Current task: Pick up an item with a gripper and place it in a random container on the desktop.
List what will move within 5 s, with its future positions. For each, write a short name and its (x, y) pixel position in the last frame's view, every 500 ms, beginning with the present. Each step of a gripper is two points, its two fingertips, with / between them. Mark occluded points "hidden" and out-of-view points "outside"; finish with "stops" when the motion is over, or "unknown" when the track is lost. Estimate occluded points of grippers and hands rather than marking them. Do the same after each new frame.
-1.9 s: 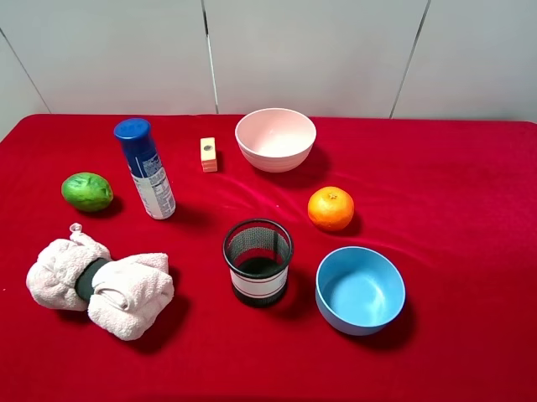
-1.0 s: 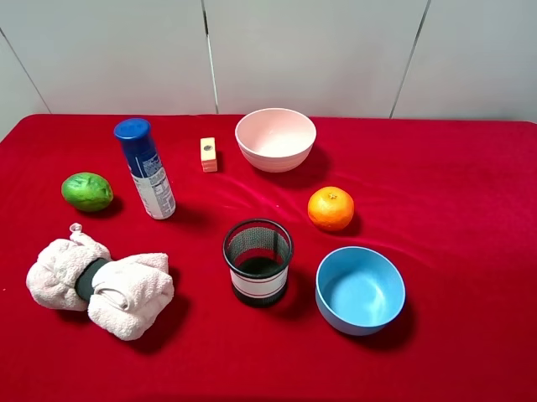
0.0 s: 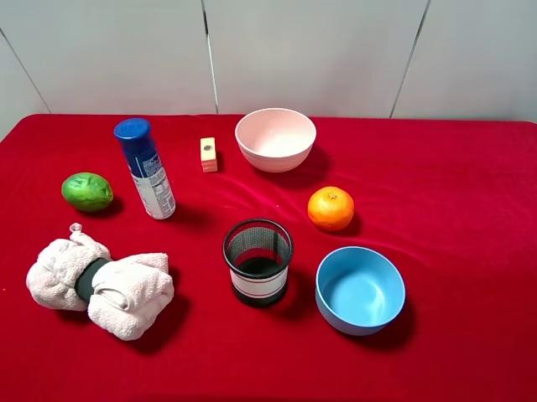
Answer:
black robot gripper: outside outside (477, 116)/(534, 88) (386, 127)/(438, 92) (340, 147)/(388, 107) (323, 180)/(366, 142) (314, 205)/(353, 170) (310, 219)/(348, 185) (311, 228)/(349, 193) (313, 230)/(348, 197) (315, 229)/(347, 199)

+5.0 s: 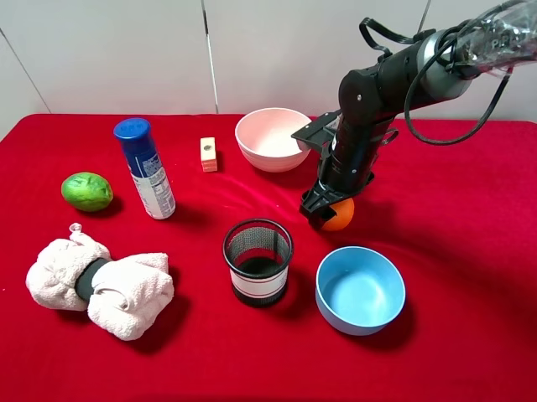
orange fruit: (331, 209) (334, 209) (345, 197) (357, 182) (368, 169) (372, 155) (354, 133) (334, 121) (313, 116) (294, 113) (285, 103)
black robot gripper: (315, 229)/(347, 199) (318, 229)/(349, 199) (326, 216)/(361, 187) (335, 202)/(375, 173) (342, 190)/(386, 160) (345, 176)/(392, 146) (327, 154)/(376, 126) (309, 140)/(356, 115) (290, 133)/(334, 111) (272, 128)/(314, 109) (263, 116)/(305, 99)

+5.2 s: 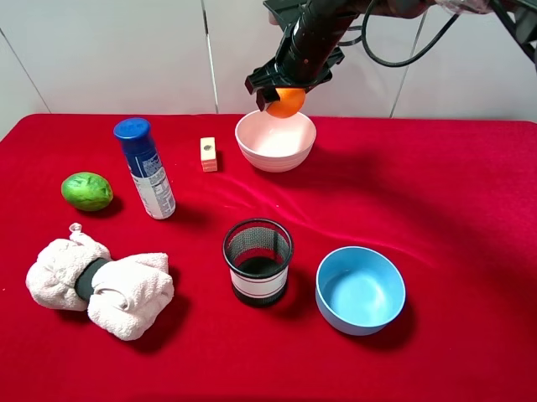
orange fruit: (284, 98) (281, 102) (278, 129) (274, 135) stops
black robot gripper: (262, 111)/(303, 94) (258, 114)/(300, 98) (256, 125)/(299, 108) (254, 129)/(299, 111) (259, 128)/(306, 110) (265, 127)/(314, 108) (273, 123)/(324, 104) (287, 118)/(341, 97) (314, 135)/(372, 108) (365, 167)/(425, 131) (431, 212)/(495, 173)

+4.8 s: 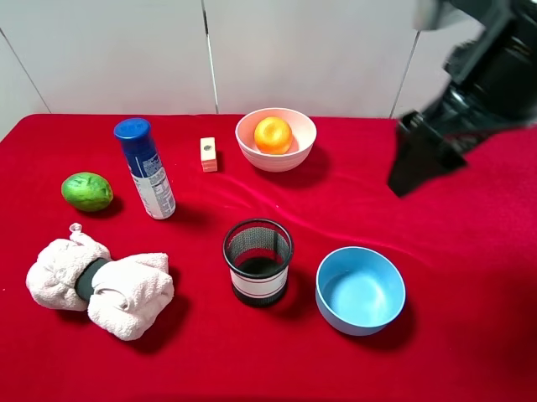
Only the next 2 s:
black robot gripper: (397, 193)/(460, 153) (468, 231)/(532, 194) outside outside outside

